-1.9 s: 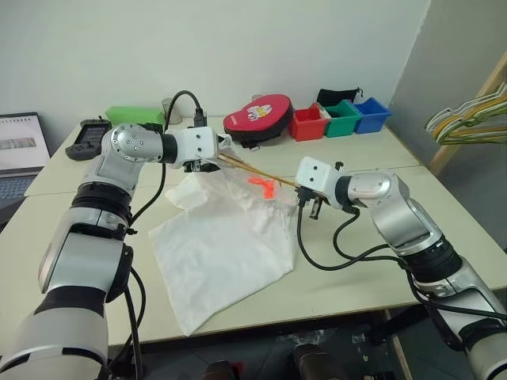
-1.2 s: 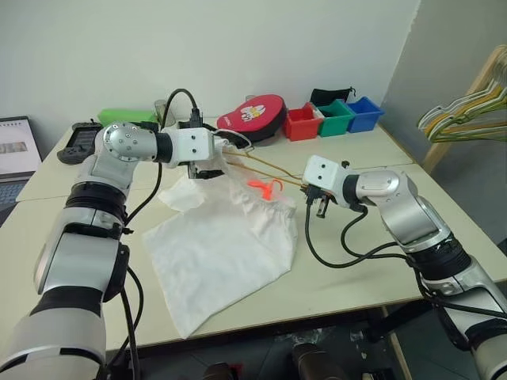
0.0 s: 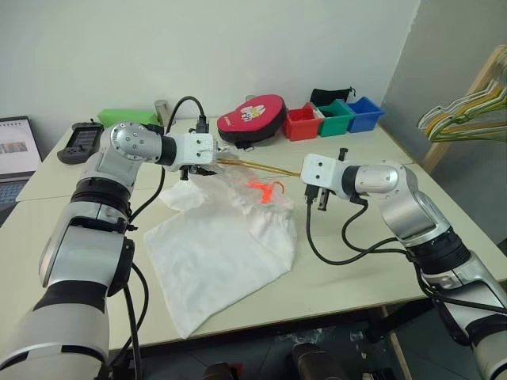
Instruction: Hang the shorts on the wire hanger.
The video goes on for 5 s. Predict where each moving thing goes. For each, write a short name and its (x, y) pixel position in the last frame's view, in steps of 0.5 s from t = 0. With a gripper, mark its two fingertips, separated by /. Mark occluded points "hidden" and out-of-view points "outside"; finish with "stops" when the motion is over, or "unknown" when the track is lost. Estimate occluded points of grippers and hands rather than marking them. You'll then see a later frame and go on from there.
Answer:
yellow wire hanger: (241, 161) (240, 162) (242, 165) (251, 170) (248, 168) (246, 166) (244, 167) (242, 168) (236, 168) (234, 168) (229, 175)
left gripper: (218, 173)/(217, 159) (219, 177)/(217, 148) (220, 181)/(223, 145) (209, 173)/(214, 137) (214, 173)/(217, 140) (219, 173)/(220, 142) (219, 178)/(221, 145) (220, 181)/(221, 146) (223, 184)/(224, 156) (215, 177)/(215, 169) (208, 186)/(208, 179)
right gripper: (302, 177)/(303, 173) (301, 180)/(303, 175) (302, 182)/(303, 177) (308, 189)/(309, 184) (305, 187)/(307, 183) (303, 186)/(304, 181) (302, 186)/(304, 181) (301, 186)/(303, 182) (298, 184)/(299, 179) (298, 186)/(301, 179) (308, 199)/(314, 180)

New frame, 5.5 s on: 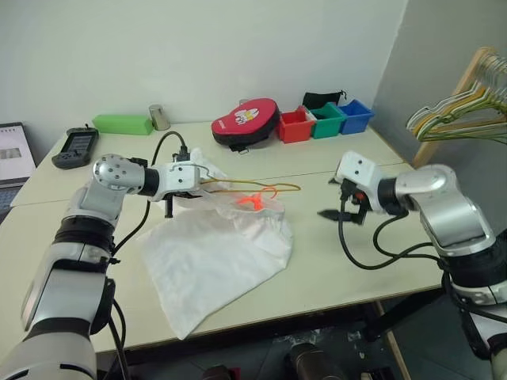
white shorts: (208, 241) (205, 245) (205, 247) (208, 248) (212, 250) (220, 250) (234, 248) (248, 246) (256, 245) (259, 244) (261, 244)
yellow wire hanger: (225, 182) (222, 178) (222, 175) (218, 181) (211, 193) (213, 198) (225, 200) (236, 201) (243, 202) (246, 202) (248, 202)
left gripper: (202, 196)/(202, 189) (200, 196)/(200, 190) (200, 194)/(200, 189) (198, 199)/(197, 194) (194, 209)/(193, 203) (196, 212)/(196, 206) (208, 211)/(208, 205) (219, 209)/(219, 203) (225, 208)/(225, 202) stops
right gripper: (318, 213)/(328, 182) (290, 228)/(298, 211) (267, 221)/(269, 215) (269, 218)/(271, 214) (277, 216)/(279, 213) (280, 214)/(281, 211) (280, 213)/(282, 210) (281, 212)/(283, 209) (285, 215)/(286, 211) (288, 213)/(289, 209) (290, 212)/(292, 207)

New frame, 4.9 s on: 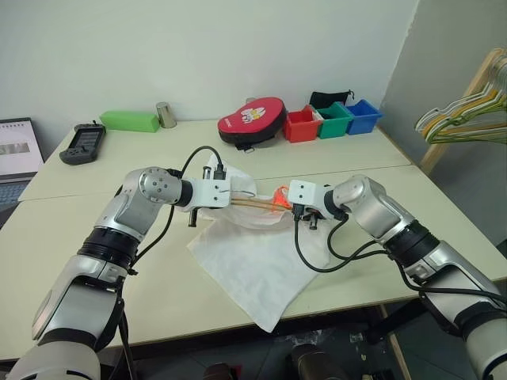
white shorts: (261, 244) (260, 243) (259, 242) (263, 245) (294, 238) (351, 240) (395, 233) (413, 225) (416, 219) (415, 217) (417, 209)
yellow wire hanger: (248, 202) (245, 200) (242, 198) (251, 202) (305, 183) (380, 188) (422, 183) (431, 176) (428, 172) (430, 169) (435, 159)
left gripper: (228, 206)/(228, 200) (221, 206)/(224, 186) (213, 206)/(218, 169) (202, 182)/(201, 142) (247, 168)/(240, 133) (326, 181)/(312, 145) (364, 173)/(343, 139) (375, 168)/(351, 134) (373, 166)/(347, 133) (364, 166)/(339, 135) (362, 166)/(337, 135)
right gripper: (290, 212)/(292, 207) (290, 212)/(292, 207) (291, 212)/(292, 207) (302, 217)/(304, 212) (340, 218)/(342, 214) (412, 227)/(415, 223) (461, 217)/(465, 213) (474, 202)/(477, 198) (468, 194)/(472, 191) (463, 193)/(467, 190) (467, 185)/(471, 181)

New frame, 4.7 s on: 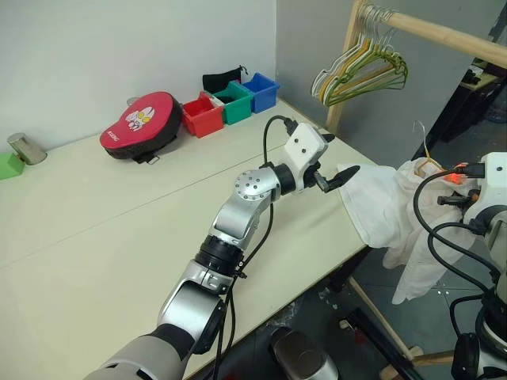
white shorts: (414, 216) (419, 202) (424, 184) (451, 177) (477, 197) (479, 215) (466, 210) (448, 201) (428, 190) (387, 174) (368, 169)
yellow wire hanger: (430, 169) (439, 149) (451, 125) hidden hidden hidden hidden (490, 130) (460, 124) (408, 115) (394, 116)
left gripper: (360, 166)/(335, 136) (364, 165)/(339, 135) (368, 164)/(343, 133) (396, 157)/(370, 121) (423, 144)/(394, 103) (427, 137)/(397, 98) (427, 138)/(395, 99) (422, 144)/(391, 106) (411, 157)/(383, 120) (395, 162)/(369, 128) (342, 156)/(312, 133)
right gripper: (461, 193)/(465, 190) (473, 176)/(477, 173) (487, 155)/(492, 152) outside outside outside outside outside outside outside (452, 191)/(479, 186)

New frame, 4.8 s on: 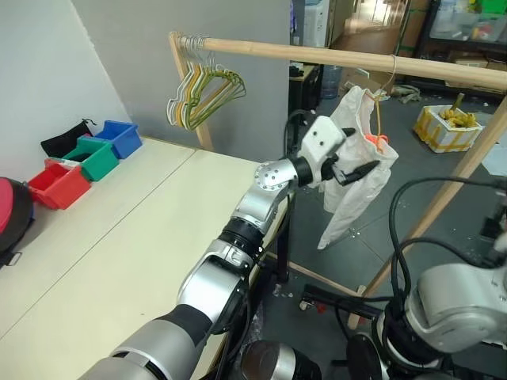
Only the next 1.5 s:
white shorts: (356, 162) (386, 179) (462, 263) (486, 334)
yellow wire hanger: (375, 111) (422, 124) hidden hidden
left gripper: (380, 161)/(356, 131) (286, 148)/(246, 137) (230, 168)/(184, 168) (204, 192)/(157, 197)
right gripper: (493, 208)/(505, 200) (390, 164)/(438, 164) (315, 157)/(361, 154) (288, 182)/(331, 177)

